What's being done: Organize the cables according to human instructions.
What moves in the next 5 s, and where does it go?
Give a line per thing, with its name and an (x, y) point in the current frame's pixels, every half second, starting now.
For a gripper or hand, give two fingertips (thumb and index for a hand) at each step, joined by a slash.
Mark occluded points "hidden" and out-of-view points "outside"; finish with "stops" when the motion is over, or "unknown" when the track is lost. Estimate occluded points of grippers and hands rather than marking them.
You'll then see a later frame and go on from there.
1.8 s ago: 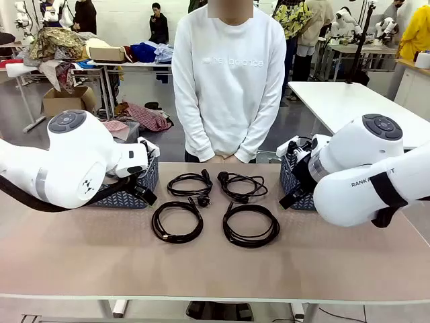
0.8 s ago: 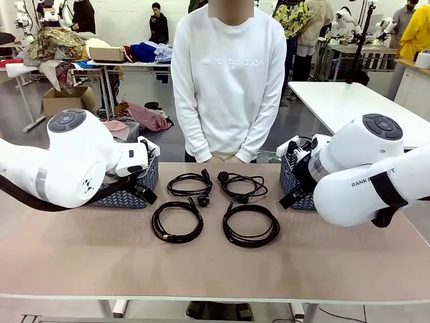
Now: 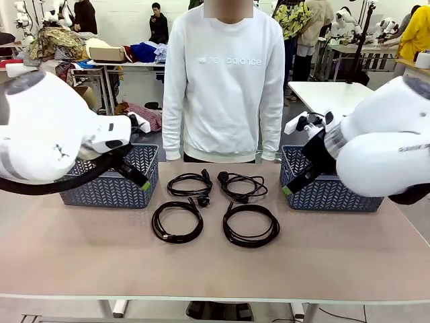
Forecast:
hand on the left: (181, 170)/(176, 179) (182, 169)/(177, 178) (183, 168)/(178, 178) (182, 168)/(177, 178) (180, 168)/(175, 178) (176, 167)/(171, 177) (171, 166)/(167, 177) (169, 167)/(164, 177) outside (170, 167)/(165, 177) outside
hand on the right: (263, 170)/(267, 180) (259, 170)/(263, 179) (256, 169)/(259, 178) (254, 169)/(258, 178) (253, 169)/(256, 178) (251, 165)/(256, 175) (273, 149)/(279, 160) (312, 133)/(320, 148) (320, 142)/(328, 159) (318, 145)/(327, 163) outside
robot's left gripper: (146, 186)/(127, 171) (126, 175)/(113, 161) (117, 170)/(105, 158) stops
robot's right gripper: (305, 175)/(286, 191) (325, 164)/(310, 180) (334, 162)/(320, 177) (334, 162)/(320, 177) (334, 162)/(320, 177) (334, 162)/(320, 177) (334, 162)/(320, 177) (334, 162)/(320, 177) (334, 162)/(320, 177) (334, 162)/(320, 177) (321, 170)/(305, 185)

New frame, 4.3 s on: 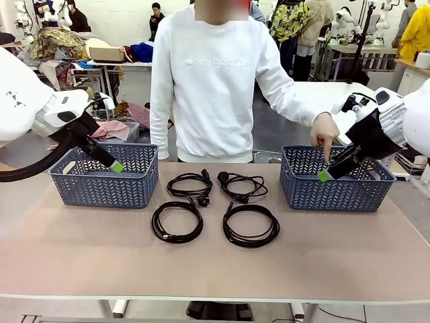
hand on the right: (318, 145)/(327, 163) outside outside (314, 152)/(320, 169) (313, 152)/(319, 169) (313, 152)/(319, 168) outside outside (313, 151)/(318, 168) stops
robot's right gripper: (334, 162)/(320, 177) (329, 165)/(315, 181) (308, 176)/(287, 187) (294, 173)/(269, 181) (295, 174)/(269, 181) (291, 185)/(261, 184) (274, 205)/(242, 202) (263, 217)/(232, 213) (264, 214)/(233, 210) (261, 218)/(230, 214) (253, 221)/(223, 218)

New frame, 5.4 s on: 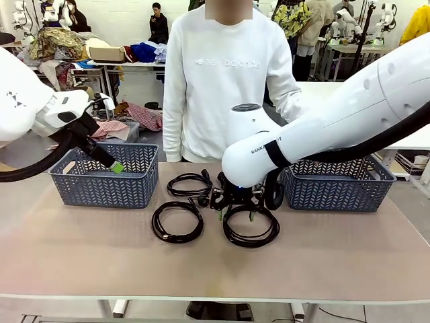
coiled black cable: (251, 225) (251, 225) (251, 225) (251, 225) (251, 225) (253, 225) (255, 230) (263, 216) (290, 189) (330, 165) (339, 162)
hand on the right: (311, 150)/(316, 166) (311, 150)/(316, 166) outside outside outside outside outside (267, 154)/(271, 159) outside outside outside
robot's right gripper: (249, 221)/(220, 219) (246, 222)/(217, 220) (245, 224)/(219, 222) (238, 226)/(221, 225) (228, 225)/(225, 225) (228, 225)/(224, 225) (229, 229)/(225, 229) (236, 216)/(232, 216) (259, 192)/(254, 192) (296, 167)/(292, 168) (319, 160)/(314, 160)

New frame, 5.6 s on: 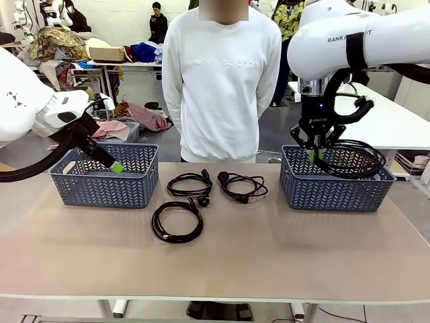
coiled black cable: (349, 159) (351, 161) (357, 155) (350, 157) (343, 159) (333, 172) (322, 186) stops
robot's right gripper: (318, 161)/(313, 161) (319, 163)/(315, 163) (327, 157)/(323, 157) (324, 157)/(320, 158) (318, 160)/(314, 161) (320, 160)/(305, 160) (323, 156)/(297, 156) (324, 156)/(297, 156) (324, 157)/(296, 157) (313, 156)/(285, 155) (308, 173)/(279, 175)

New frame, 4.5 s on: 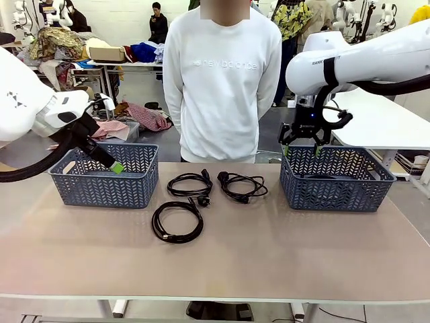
hand on the left: outside outside outside outside outside (174, 155)/(169, 164) (149, 132)/(145, 142) (132, 129)/(127, 141) (128, 143)/(122, 160) (127, 140)/(121, 157) outside
robot's left gripper: (119, 170)/(106, 158) (119, 170)/(106, 158) (119, 170)/(106, 158) (119, 170)/(106, 158) (119, 170)/(106, 158) (119, 170)/(106, 158) (119, 170)/(106, 158) (119, 170)/(106, 158) (119, 170)/(106, 158) (120, 170)/(106, 158) (144, 184)/(134, 168)
robot's right gripper: (313, 156)/(285, 155) (308, 173)/(279, 175) (307, 190)/(281, 196) (304, 196)/(280, 203) stops

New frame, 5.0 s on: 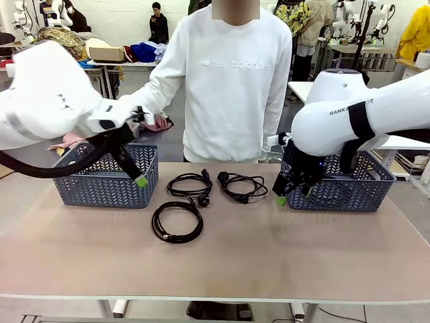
robot's left gripper: (144, 184)/(134, 168) (165, 205)/(158, 185) (171, 210)/(164, 189) (171, 210)/(164, 189) (176, 212)/(165, 193) (195, 225)/(177, 207) (203, 225)/(184, 209) (202, 225)/(184, 209) (203, 220)/(180, 208) (207, 223)/(179, 215) (217, 218)/(189, 214)

